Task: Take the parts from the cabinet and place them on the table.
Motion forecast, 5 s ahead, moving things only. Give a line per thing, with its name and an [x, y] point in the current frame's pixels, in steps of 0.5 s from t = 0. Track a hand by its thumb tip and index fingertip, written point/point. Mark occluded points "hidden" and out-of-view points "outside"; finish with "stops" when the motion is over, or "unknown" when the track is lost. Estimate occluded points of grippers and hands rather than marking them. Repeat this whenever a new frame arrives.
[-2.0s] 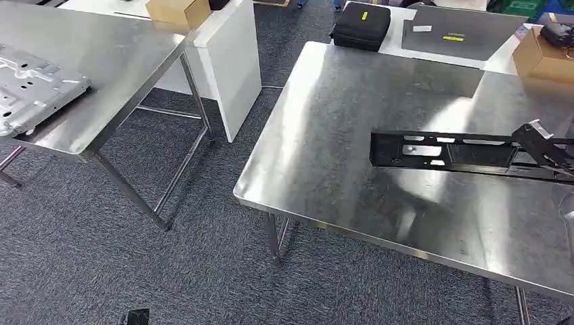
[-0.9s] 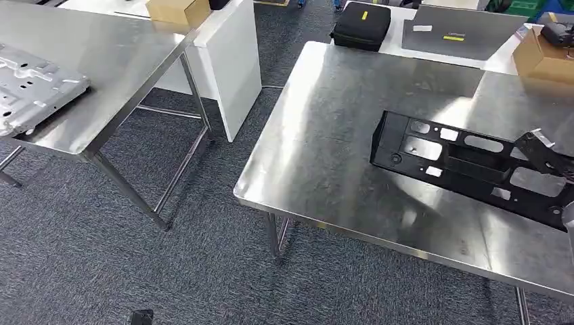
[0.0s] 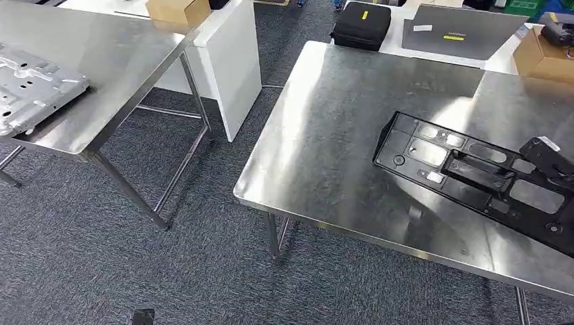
black plastic license plate holder: [476, 177] [476, 180] [466, 183] [464, 184] [467, 186] [469, 187] [468, 186] [468, 186] [467, 186] [438, 172] [333, 91]
left hand of person in dress: outside outside outside outside outside outside outside [310, 26]/[308, 35] [310, 35]/[311, 45] [304, 42]/[305, 52] [264, 37]/[261, 54]
right hand of person in dress: outside outside outside outside outside outside outside [349, 80]/[358, 91] [352, 113]/[365, 124] [343, 128]/[354, 134] outside

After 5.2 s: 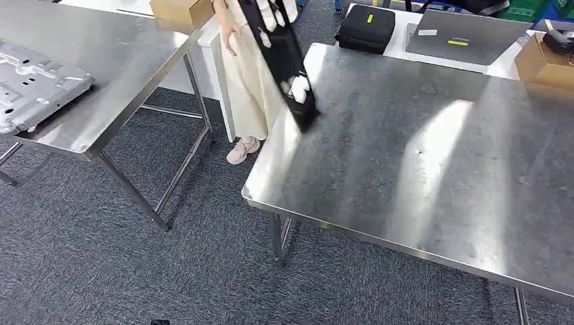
black plastic license plate holder: [276, 43] [136, 53] hidden hidden hidden hidden hidden hidden hidden hidden hidden
left hand of person in dress: [240, 34]/[235, 55] [167, 73]/[174, 97] [75, 114]/[75, 140] outside outside outside outside outside outside outside outside

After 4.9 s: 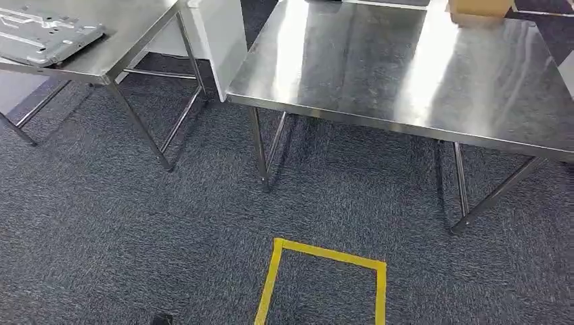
right hand of person in dress: outside outside outside [117, 165]/[129, 165] [223, 61]/[231, 55] [187, 66]/[194, 69] [227, 22]/[235, 24] [268, 11]/[276, 13] outside outside outside

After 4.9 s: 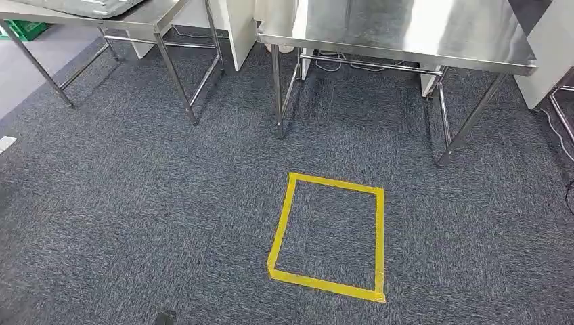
left hand of person in gray trousers: outside outside outside outside outside outside outside outside [466, 94]/[459, 97] [425, 86]/[418, 88] [368, 79]/[361, 80]
right hand of person in gray trousers: outside outside outside outside outside outside outside outside outside [555, 146]/[564, 151] [506, 111]/[514, 113]

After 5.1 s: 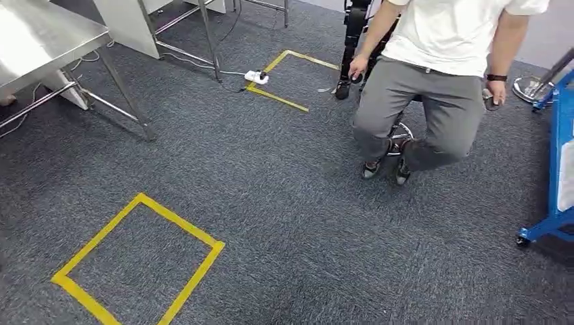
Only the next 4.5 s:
black plastic license plate holder: hidden hidden hidden hidden hidden [558, 190] [531, 174] [500, 162] [436, 133] [388, 118]
left hand of person in gray trousers: [357, 77]/[350, 78] [318, 75]/[311, 74] [259, 74]/[253, 75] [220, 84]/[213, 86] [172, 94]/[165, 97] [116, 113]/[108, 117] [68, 136]/[60, 141] [10, 162]/[3, 167] outside outside
right hand of person in gray trousers: [494, 102]/[501, 104] [442, 82]/[448, 83] [378, 59]/[384, 60] [330, 49]/[334, 49] [278, 46]/[283, 46] [220, 52]/[225, 51] [170, 59]/[175, 58] [119, 70]/[125, 68] [56, 99]/[63, 97] outside

